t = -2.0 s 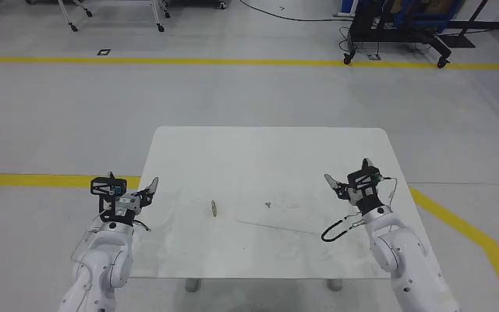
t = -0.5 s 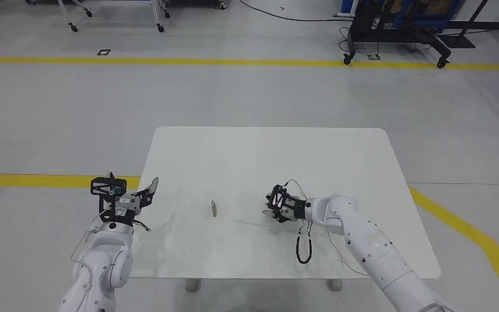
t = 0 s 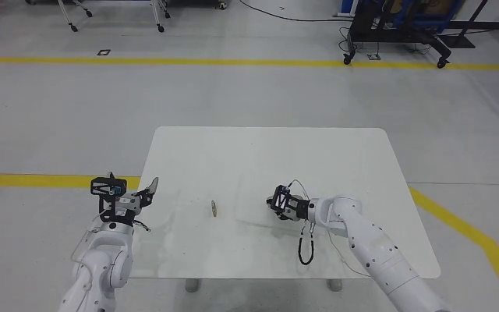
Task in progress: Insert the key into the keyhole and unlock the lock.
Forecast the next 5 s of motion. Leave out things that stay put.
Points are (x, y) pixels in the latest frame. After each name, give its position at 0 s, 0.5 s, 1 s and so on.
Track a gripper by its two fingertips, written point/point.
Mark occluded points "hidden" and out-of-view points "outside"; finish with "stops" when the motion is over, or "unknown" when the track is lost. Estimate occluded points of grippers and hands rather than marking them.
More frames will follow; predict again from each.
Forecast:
small metal key: (269, 205) (271, 204) (271, 204) (271, 204) (272, 202) (274, 199) (270, 196) (269, 181) (271, 173) (272, 166) (267, 166)
robot's left gripper: (112, 173)/(162, 178) (112, 173)/(162, 178) (152, 163)/(198, 182) (182, 164)/(222, 191) (229, 174)/(251, 211) (231, 176)/(249, 212) (228, 169)/(250, 205) (194, 155)/(231, 184) (215, 160)/(233, 197) (252, 158)/(244, 174) (263, 168)/(260, 177)
robot's right gripper: (267, 203)/(267, 203) (268, 203)/(268, 203) (268, 203)/(268, 203) (268, 203)/(268, 203) (268, 203)/(268, 203) (270, 200)/(270, 199) (273, 196)/(273, 196) (272, 169)/(272, 169) (280, 162)/(280, 162) (273, 160)/(273, 160) (269, 161)/(269, 161)

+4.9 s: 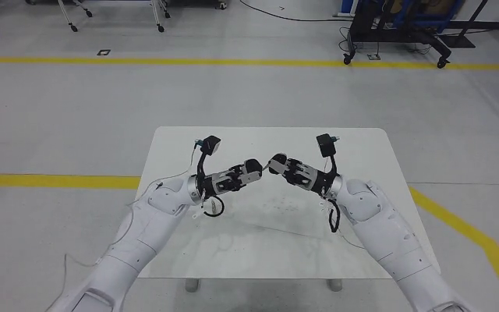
small metal key: (267, 166) (267, 167) (268, 167) (269, 168) (272, 169) (287, 163) (290, 160) (293, 158) stops
brass padlock: (214, 208) (214, 208) (214, 208) (214, 208) (214, 208) (214, 208) (214, 208) (214, 208) (214, 208) (214, 207) (217, 197)
robot's left gripper: (261, 166)/(258, 175) (265, 171)/(264, 176) (269, 169)/(268, 170) (265, 165)/(265, 165) (262, 164)/(262, 165) (215, 170)/(225, 198) (193, 200)/(228, 224) (200, 201)/(226, 215) (206, 202)/(223, 211) (213, 205)/(214, 205) (220, 192)/(220, 193)
robot's right gripper: (269, 161)/(269, 161) (270, 161)/(270, 161) (270, 162)/(270, 162) (272, 167)/(272, 166) (272, 174)/(272, 174) (292, 165)/(292, 165) (297, 160)/(297, 160) stops

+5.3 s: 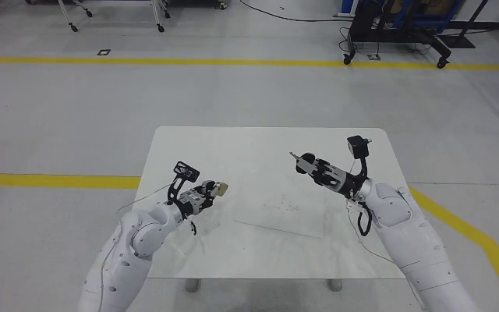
small metal key: (295, 156) (295, 156) (295, 156) (295, 156) (295, 156) (295, 156) (293, 157) (281, 161) (267, 166) (254, 169) (251, 167)
brass padlock: (220, 188) (218, 194) (219, 196) (221, 196) (224, 193) (226, 189) (225, 181) (225, 171) (227, 165) (235, 174) (237, 180)
robot's left gripper: (219, 186)/(220, 187) (220, 193)/(221, 193) (218, 193)/(224, 197) (216, 190)/(226, 196) (222, 191)/(222, 191) (229, 184)/(229, 184) (226, 177)/(226, 177) (218, 157)/(218, 157) (224, 158)/(223, 157) (230, 165)/(229, 164) (236, 172)/(236, 171)
robot's right gripper: (297, 160)/(297, 160) (297, 160)/(297, 160) (297, 160)/(297, 160) (297, 160)/(297, 160) (297, 160)/(297, 160) (297, 160)/(297, 160) (297, 160)/(297, 160) (275, 166)/(275, 166) (269, 172)/(269, 172) (254, 174)/(254, 173) (258, 168)/(258, 168)

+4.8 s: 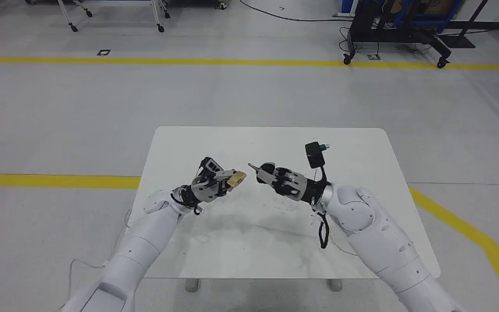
small metal key: (254, 167) (247, 168) (245, 173) (250, 175) (252, 178) (252, 173) (250, 170) (246, 174) (249, 171) stops
brass padlock: (235, 179) (239, 183) (238, 179) (239, 170) (237, 167) (234, 161) (229, 154) (235, 158) (237, 161) (236, 160) (233, 158)
robot's left gripper: (235, 171)/(235, 171) (240, 175)/(240, 174) (241, 169)/(241, 169) (241, 159)/(241, 159) (240, 159)/(239, 158) (234, 151)/(233, 151) (228, 144)/(227, 144) (232, 147)/(232, 147) (235, 151)/(235, 151) (233, 150)/(233, 150) (230, 147)/(230, 147)
robot's right gripper: (257, 171)/(257, 171) (250, 171)/(250, 171) (246, 177)/(246, 177) (251, 177)/(251, 177) (256, 184)/(256, 184) (253, 176)/(254, 176) (252, 174)/(252, 174) (248, 177)/(248, 177) (251, 174)/(251, 174) (253, 169)/(253, 169) (249, 170)/(249, 170)

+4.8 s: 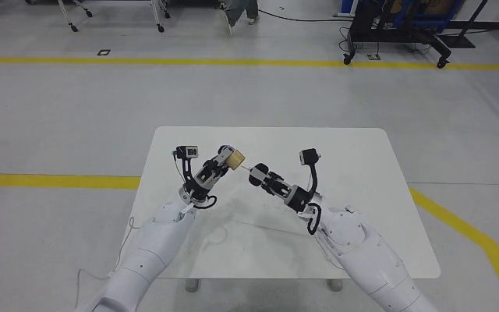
robot's right gripper: (251, 169)/(251, 169) (249, 170)/(249, 170) (249, 167)/(249, 167) (245, 170)/(245, 171) (246, 167)/(246, 167) (243, 162)/(243, 161) (247, 166)/(247, 166) (242, 173)/(242, 173) (243, 178)/(243, 178) stops

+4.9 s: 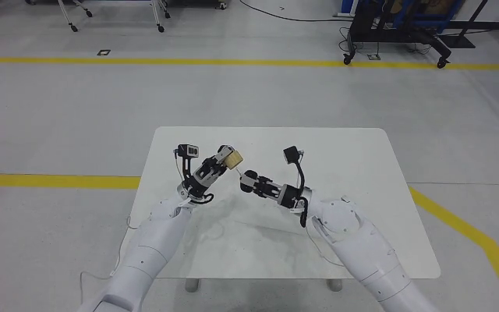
robot's left gripper: (230, 147)/(230, 147) (230, 147)/(230, 147) (227, 146)/(227, 146) (231, 148)/(230, 148) (233, 150)/(233, 150) (238, 154)/(238, 154) (233, 151)/(233, 151) (237, 152)/(237, 152) stops
robot's right gripper: (240, 177)/(240, 177) (240, 174)/(240, 174) (242, 178)/(242, 178) (241, 174)/(241, 174) (241, 177)/(241, 177) (240, 175)/(241, 175) (242, 176)/(248, 177) (259, 165)/(259, 168) (263, 160)/(262, 164) (237, 199)/(270, 159) (239, 181)/(258, 162)

